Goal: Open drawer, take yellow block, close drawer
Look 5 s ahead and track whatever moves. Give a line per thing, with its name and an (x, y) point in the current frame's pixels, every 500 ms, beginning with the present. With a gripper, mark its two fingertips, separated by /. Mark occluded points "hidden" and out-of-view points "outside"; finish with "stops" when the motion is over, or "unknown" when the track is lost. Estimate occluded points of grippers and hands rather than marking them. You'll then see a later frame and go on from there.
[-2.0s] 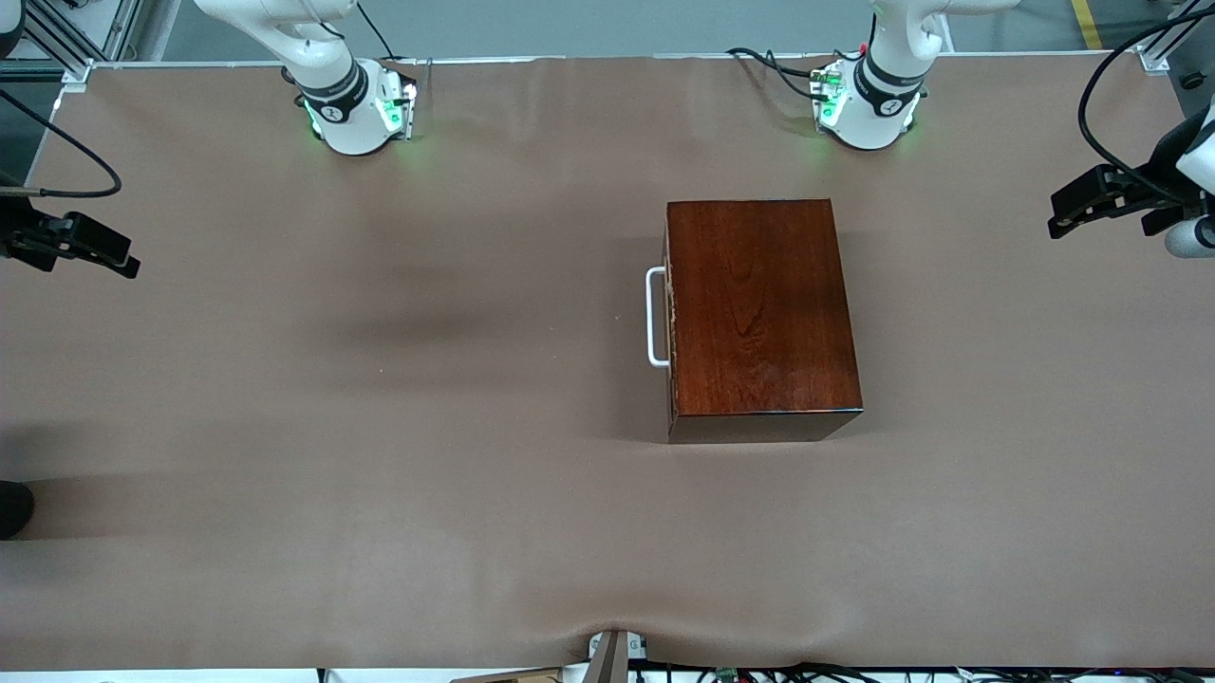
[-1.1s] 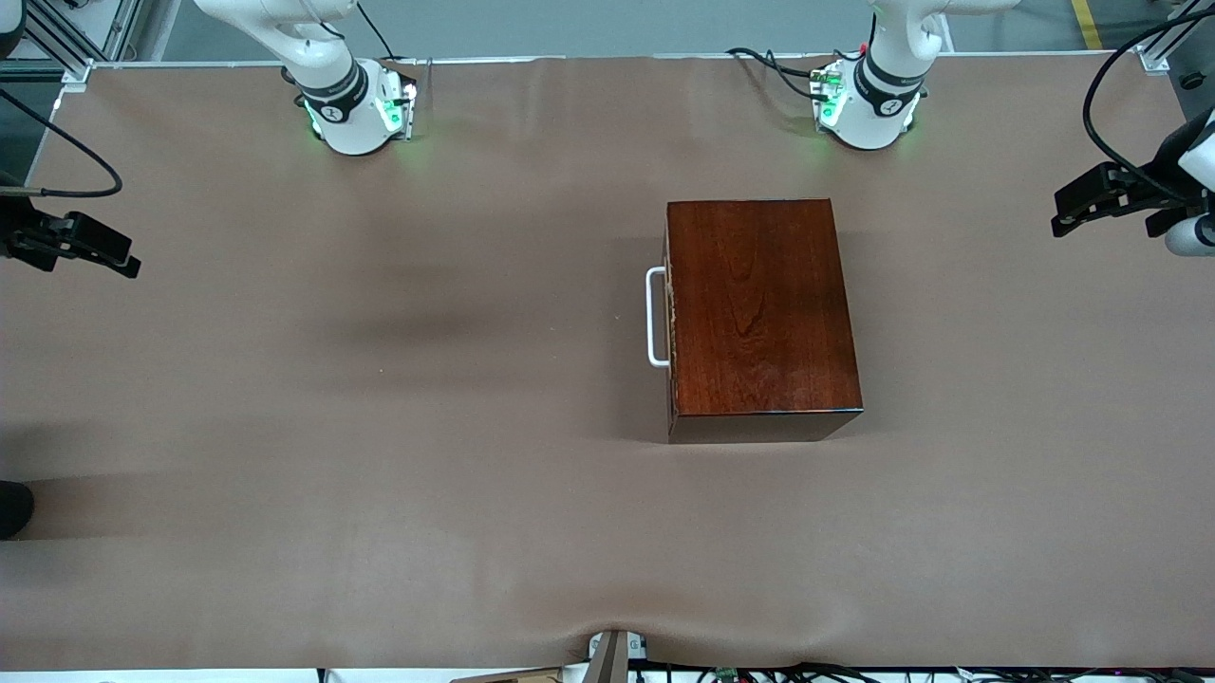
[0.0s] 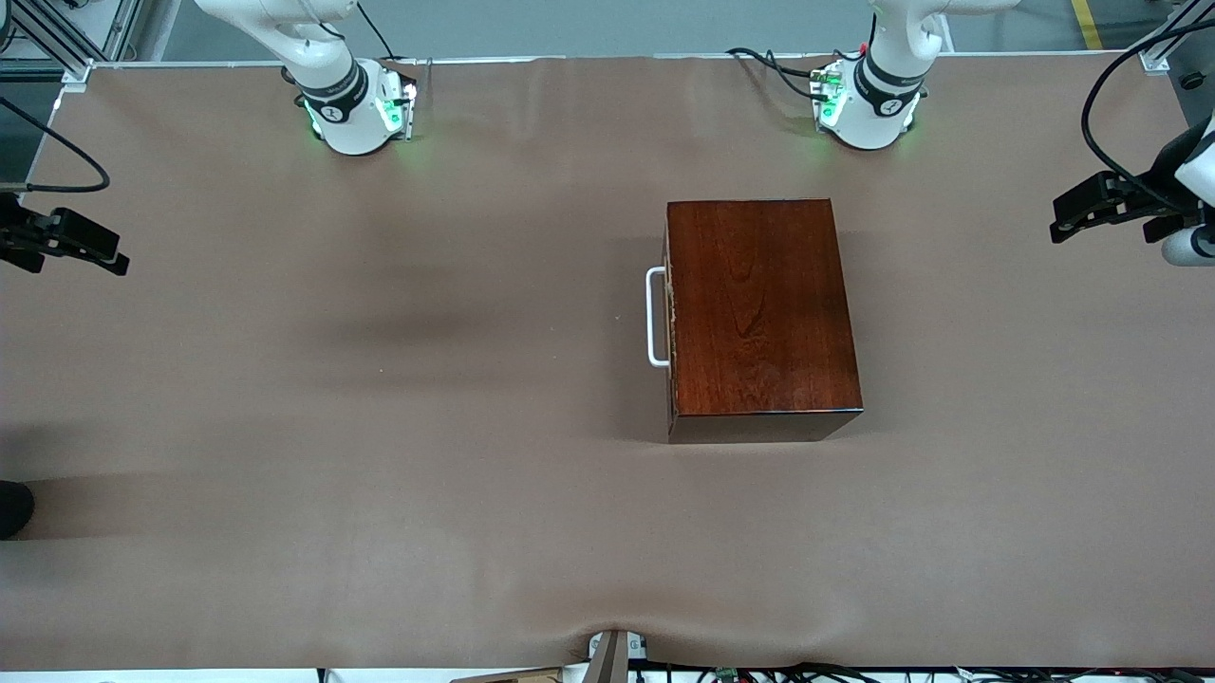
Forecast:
robot's left gripper: (1056, 236)/(1143, 235) (1059, 241)/(1146, 240) (1065, 258)/(1151, 255) (1075, 261)/(1161, 257) (1071, 261)/(1157, 258) (1064, 261)/(1149, 259) (981, 263)/(1064, 261) (858, 268)/(935, 262) (742, 271)/(814, 264) (619, 274)/(684, 273) (589, 304)/(647, 301)

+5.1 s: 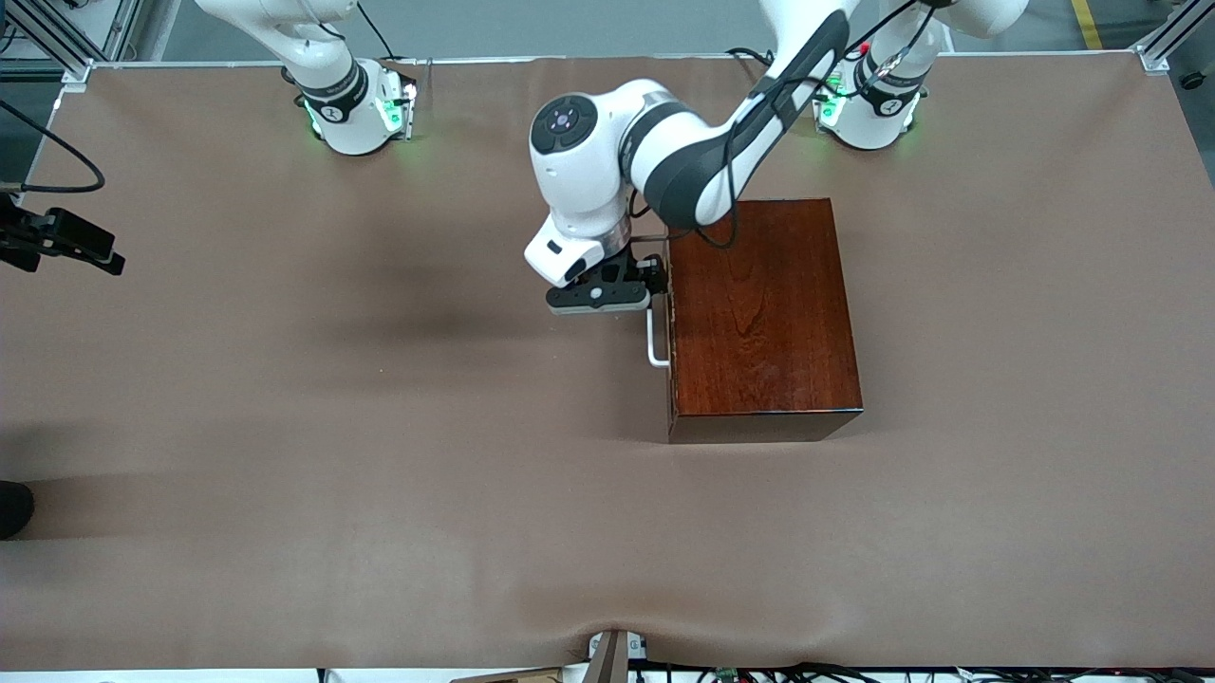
wooden drawer with white handle: (744, 319) (744, 319) (741, 319) (738, 319) (734, 319) (718, 319) (702, 319) (678, 319) (656, 319) (647, 319) (642, 319)
yellow block: hidden hidden hidden hidden hidden hidden (683, 381) (659, 381) (636, 380) (625, 379) (619, 379)
robot's left gripper: (588, 307)/(646, 304) (587, 317)/(642, 313) (600, 316)/(654, 310) (603, 321)/(654, 312) (585, 327)/(637, 317) (570, 327)/(622, 318) (553, 327)/(606, 320) (529, 323)/(583, 319) (512, 319)/(566, 318) (486, 309)/(540, 312) (470, 306)/(526, 310)

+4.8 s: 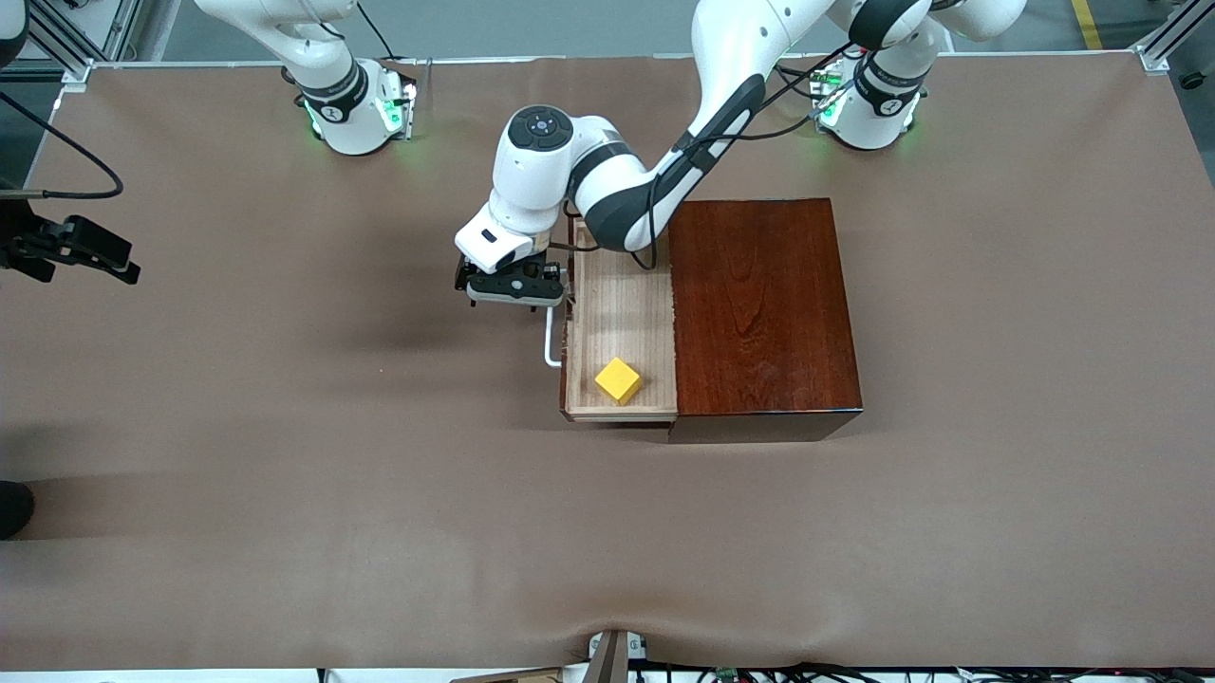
yellow block: (619, 379) (619, 379) (619, 379) (619, 379) (619, 379) (619, 379) (619, 379) (616, 382) (611, 381) (602, 357) (536, 328)
robot's left gripper: (474, 302)/(529, 307) (474, 329)/(537, 331) (574, 400)/(638, 389) (728, 464)/(790, 440) (866, 457)/(936, 441) (932, 441)/(1008, 435) (992, 386)/(1070, 388) (1012, 345)/(1093, 347) (1014, 255)/(1103, 258) (1021, 228)/(1103, 229) (1027, 236)/(1108, 235)
robot's right gripper: (55, 275)/(133, 277) (48, 274)/(127, 277) (130, 263)/(193, 290) (349, 246)/(394, 291) (540, 273)/(572, 322) (593, 307)/(626, 349) (604, 344)/(634, 385) (602, 355)/(632, 396) (601, 365)/(625, 398) (598, 354)/(617, 379) (535, 293)/(561, 321)

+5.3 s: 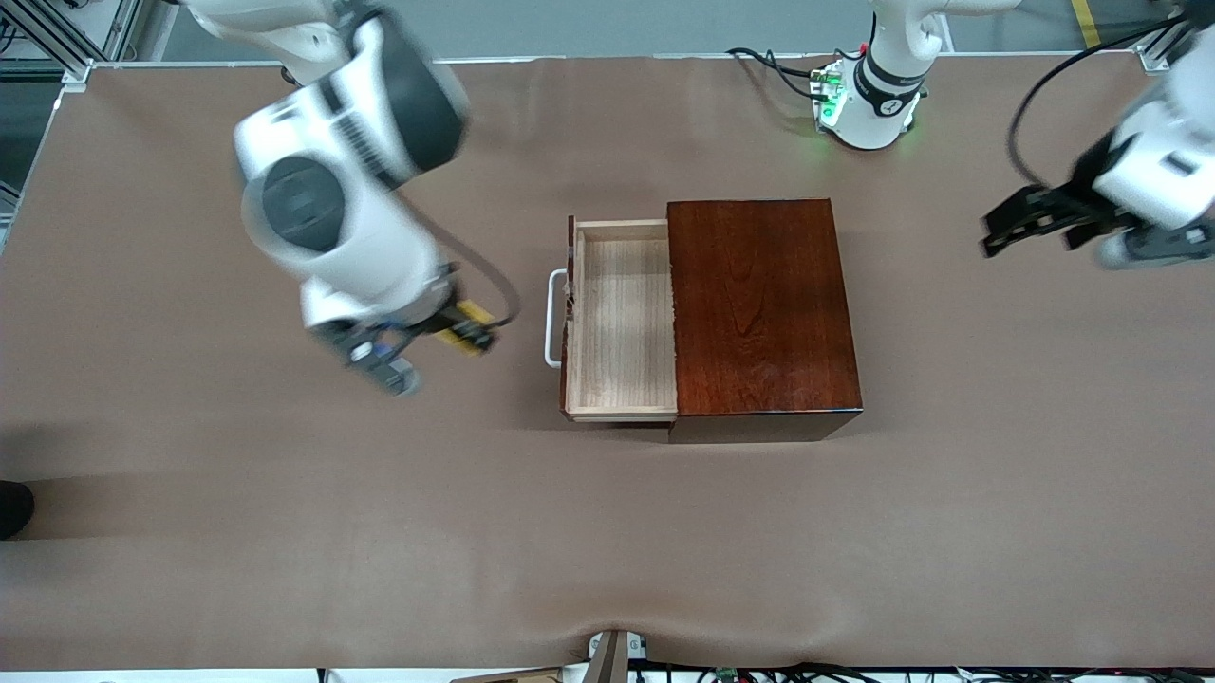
wooden drawer with white handle: (642, 319) (642, 319) (642, 319) (642, 319) (642, 319) (642, 319) (642, 319) (650, 319) (676, 319) (707, 319) (734, 319)
yellow block: (465, 328) (338, 362) (212, 395) (126, 415) (122, 409) (127, 355) (151, 313) (167, 313) (176, 325) stops
robot's left gripper: (986, 252)/(1062, 244) (798, 295)/(863, 271) (650, 287)/(702, 252) (562, 297)/(597, 254) (531, 315)/(549, 269) (545, 327)/(552, 279) (553, 337)/(558, 288) (558, 333)/(562, 285) (592, 337)/(596, 288) (623, 341)/(624, 292) (648, 343)/(647, 293)
robot's right gripper: (450, 317)/(482, 340) (239, 387)/(274, 395) (121, 417)/(159, 419) (95, 416)/(130, 415) (93, 424)/(128, 420) (103, 356)/(132, 353) (130, 309)/(156, 307) (148, 310)/(173, 308) (155, 325)/(180, 323) (131, 332)/(173, 328) (56, 331)/(103, 322)

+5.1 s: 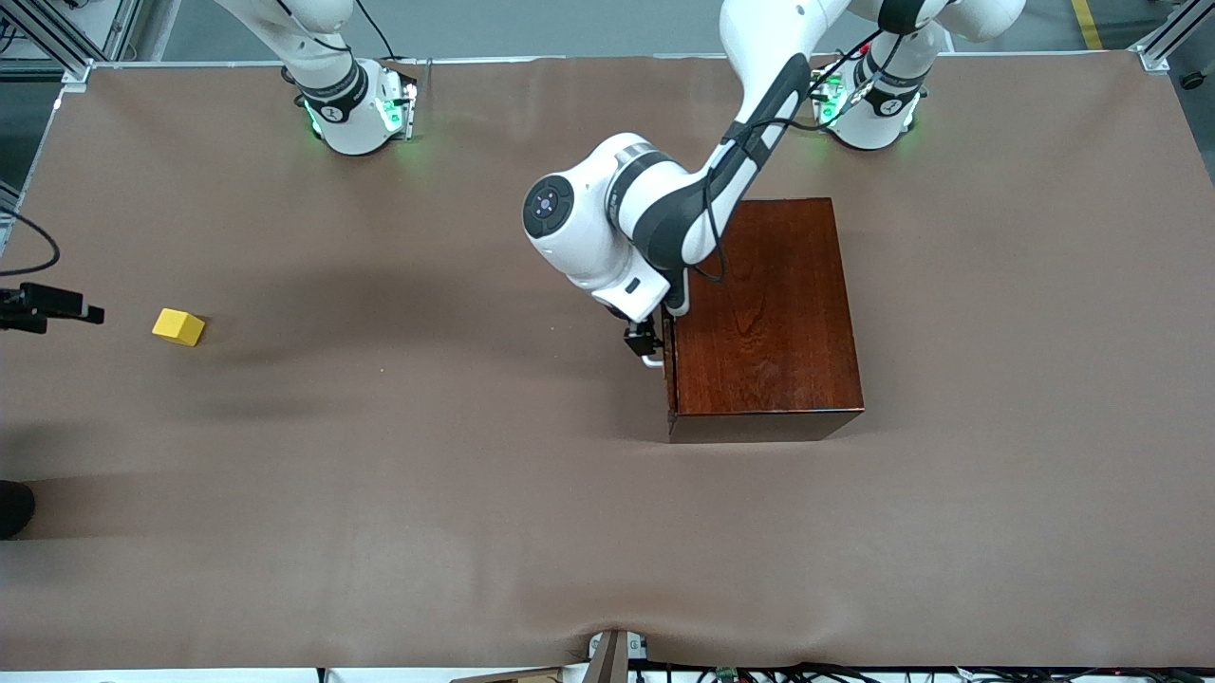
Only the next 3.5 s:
robot's left gripper: (658, 344)/(656, 294) (666, 346)/(663, 295) (657, 340)/(659, 286) (762, 400)/(765, 336) (894, 398)/(904, 330) (1004, 326)/(1038, 271) (1011, 277)/(1080, 254) (998, 250)/(1076, 246)
robot's right gripper: (47, 325)/(101, 316) (63, 270)/(133, 267) stops

